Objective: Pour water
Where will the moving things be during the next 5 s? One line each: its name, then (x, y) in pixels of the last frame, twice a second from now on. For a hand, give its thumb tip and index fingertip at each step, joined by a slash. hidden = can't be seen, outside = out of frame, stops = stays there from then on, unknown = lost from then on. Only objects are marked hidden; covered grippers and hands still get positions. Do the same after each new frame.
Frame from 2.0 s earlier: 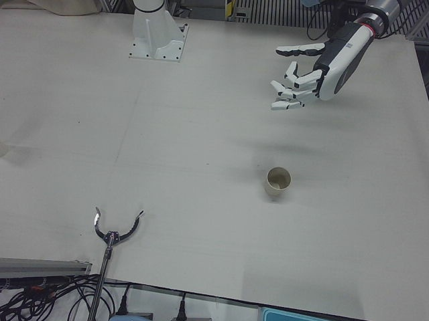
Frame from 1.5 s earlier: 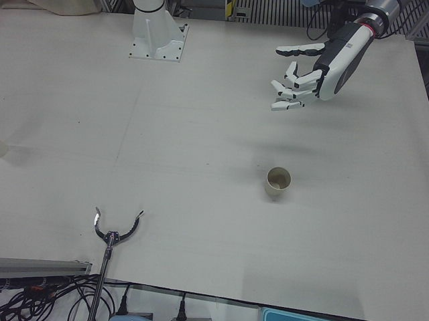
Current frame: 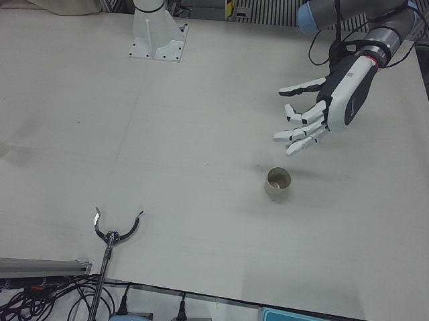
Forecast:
right robot hand: (279, 92)/(287, 105) (285, 113)/(295, 139) (291, 133)/(303, 172) (298, 153)/(312, 206) (295, 159)/(301, 206) (293, 160)/(294, 210) (290, 163)/(287, 213) (286, 164)/(283, 216) (283, 164)/(280, 216) (279, 162)/(277, 213) (274, 157)/(275, 208)

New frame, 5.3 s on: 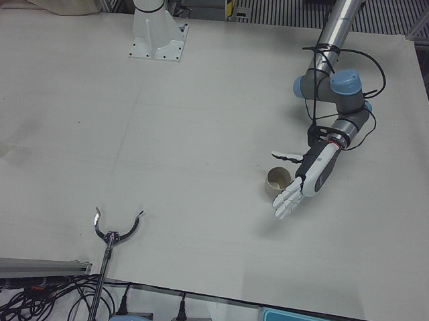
beige cup: (278, 181) (278, 181) (276, 181) (273, 179) (271, 178) (277, 176) (284, 175) (273, 147) (268, 137) stops
right robot hand: (271, 154)/(273, 205) (276, 157)/(276, 204) (277, 159)/(273, 203) (272, 160)/(265, 204) (267, 162)/(257, 203) (268, 166)/(265, 195) (269, 170)/(272, 186) (262, 142)/(260, 157) (258, 131)/(255, 146) (256, 130)/(253, 146) (256, 127)/(255, 147)

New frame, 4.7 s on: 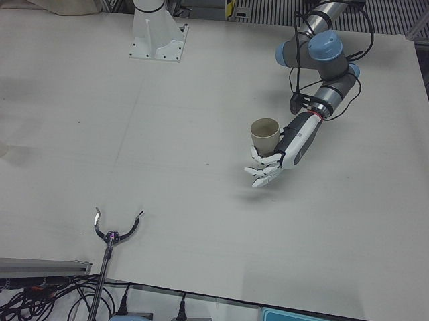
beige cup: (265, 137) (269, 138) (272, 139) (275, 140) (277, 141) stops
right robot hand: (255, 129)/(253, 146) (257, 125)/(256, 148) (259, 121)/(260, 149) (261, 121)/(262, 150) (263, 126)/(264, 151) stops

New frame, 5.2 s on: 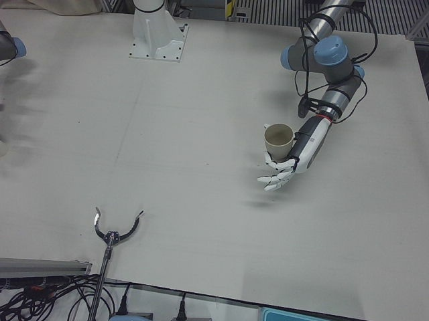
beige cup: (279, 142) (280, 141) (281, 141) (282, 141) (283, 141) (283, 142) (284, 142) (285, 143) (231, 127) (166, 109) (115, 96)
right robot hand: (265, 125)/(266, 152) (266, 124)/(267, 152) (267, 124)/(268, 152) (268, 124)/(269, 152) (269, 125)/(270, 152) (269, 126)/(271, 153) (270, 126)/(271, 153) (271, 127)/(273, 154) (224, 112)/(217, 139) (169, 94)/(152, 122) (125, 82)/(101, 110)

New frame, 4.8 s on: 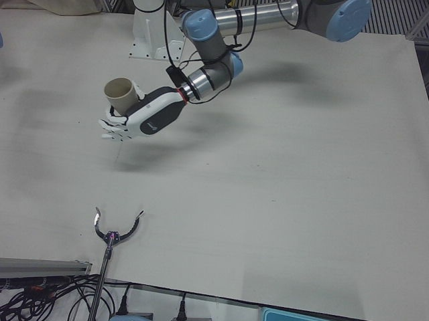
beige cup: (123, 96) (99, 94) (76, 92) (68, 91) (66, 91) (64, 92) (89, 112) (142, 138) (232, 154) (321, 170) (345, 173)
right robot hand: (132, 82)/(108, 110) (111, 81)/(87, 108) (90, 81)/(66, 105) (82, 80)/(58, 104) (80, 80)/(55, 104) (79, 79)/(53, 104) (101, 96)/(78, 125) (147, 118)/(132, 150) (224, 134)/(220, 166) (301, 150)/(308, 181) (323, 152)/(331, 183)

